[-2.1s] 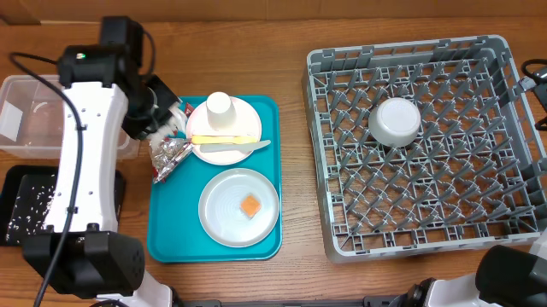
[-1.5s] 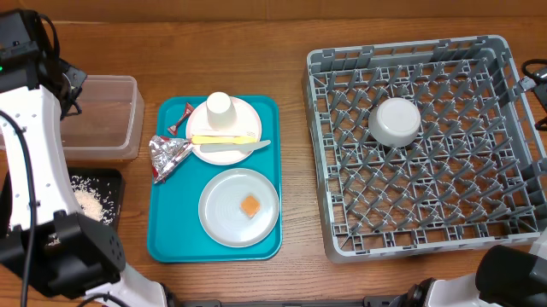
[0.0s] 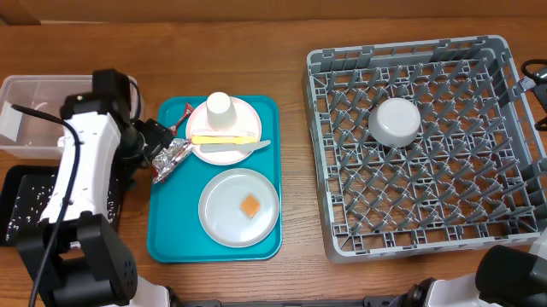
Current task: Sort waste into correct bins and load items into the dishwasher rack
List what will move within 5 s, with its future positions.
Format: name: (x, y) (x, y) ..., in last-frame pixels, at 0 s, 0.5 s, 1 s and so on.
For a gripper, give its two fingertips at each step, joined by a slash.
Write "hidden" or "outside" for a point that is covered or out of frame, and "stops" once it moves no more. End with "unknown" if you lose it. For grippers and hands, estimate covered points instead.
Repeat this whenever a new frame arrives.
robot's left gripper: (138, 180)/(166, 147) (148, 188)/(172, 158) (152, 182)/(172, 157) (153, 179)/(177, 153) (157, 173)/(183, 151) (157, 171)/(185, 152) (164, 157)/(203, 147) (165, 142)/(203, 141) (176, 146)/(195, 146) (184, 143)/(185, 143) (171, 150)/(196, 150)

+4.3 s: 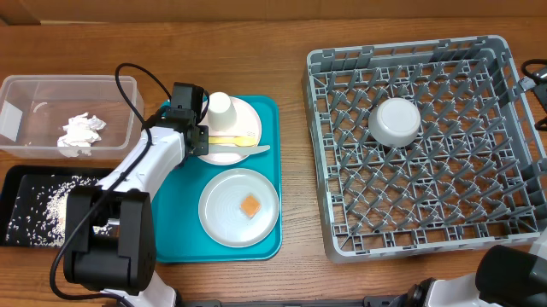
silver foil wrapper: hidden (177, 152) (176, 153) (176, 153) (177, 153) (179, 142) hidden hidden (91, 125) stops
robot's left gripper: (179, 142)/(190, 143) (178, 144)/(191, 144) (171, 149)/(196, 150) (174, 151)/(190, 151) (179, 150)/(182, 150) (184, 138)/(184, 138) (153, 87)/(153, 87) (69, 87)/(87, 75) (78, 95)/(112, 71) (167, 74)/(209, 74) (171, 101)/(211, 99)

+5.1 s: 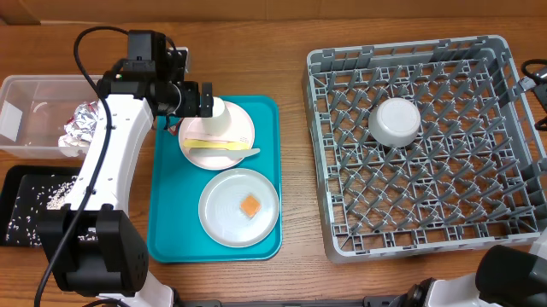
grey plate: (238, 208) (238, 208) (238, 208) (238, 208) (238, 208) (238, 208) (238, 208) (238, 208) (238, 208) (234, 208) (226, 211)
robot's left gripper: (171, 104)/(212, 102) (173, 129)/(212, 125) (160, 158)/(202, 151) (159, 190)/(200, 181) (171, 214)/(212, 201) (185, 225)/(214, 213) (212, 230)/(240, 227) (232, 226)/(269, 235) (238, 234)/(270, 247) (241, 236)/(268, 248) (252, 237)/(254, 238)

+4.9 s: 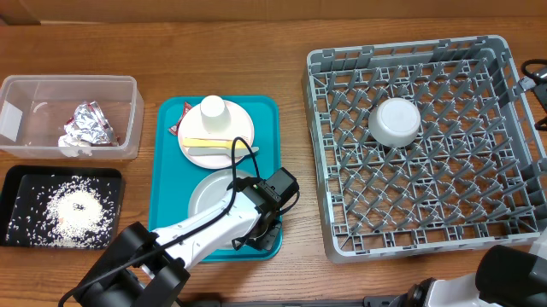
grey plate: (228, 209) (218, 220) (203, 203) (158, 190) (111, 181) (95, 168) (80, 164) (72, 166) (66, 167) (61, 168) (62, 169)
orange food piece: hidden hidden hidden hidden (101, 195) (90, 188) (81, 188) (78, 193) (78, 200) (78, 207) (76, 212)
robot's left gripper: (250, 237)/(257, 240) (253, 232)/(253, 232) (239, 208)/(239, 208) (218, 180)/(218, 180) (149, 159)/(149, 159) (116, 146)/(116, 146) (102, 145)/(102, 145) (83, 146)/(83, 146) (64, 154)/(64, 154) stops

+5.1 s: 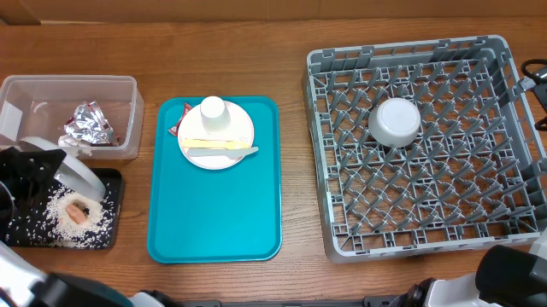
grey plate: (62, 169) (121, 161) (205, 196) (213, 202) (224, 206) (232, 210) stops
robot's left gripper: (62, 153)/(62, 153) (159, 162)/(159, 162) (237, 192)/(237, 192) (250, 200)/(250, 200) (244, 206)/(262, 207) (182, 172)/(234, 163) (96, 189)/(142, 152) (61, 214)/(96, 164) (60, 219)/(96, 170) stops
robot's right gripper: (529, 91)/outside (529, 91)/outside (529, 91)/outside (529, 91)/outside (529, 91)/outside (531, 83)/outside (424, 82)/(460, 108) (264, 144)/(304, 129) (244, 183)/(282, 166) (238, 192)/(267, 177) (241, 186)/(268, 172)

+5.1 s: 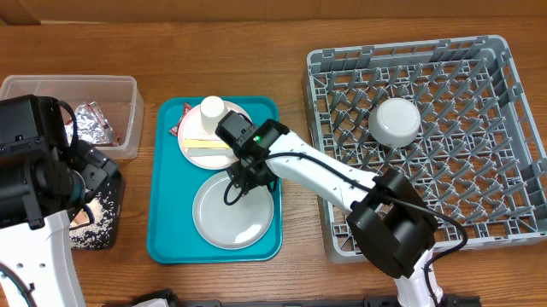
grey plate: (232, 210) (232, 210) (224, 207) (219, 203) (255, 162) (341, 82) (383, 54) (365, 68) (363, 76) (360, 84) (358, 90)
robot's right gripper: (244, 188)/(270, 174) (251, 191)/(270, 180) (258, 186)/(258, 186) (262, 197)/(262, 197) (288, 150)/(288, 150) (418, 71)/(418, 71) (430, 69)/(430, 69) (406, 75)/(406, 75) (407, 74)/(408, 74) (359, 87)/(386, 85) (314, 57)/(361, 59)

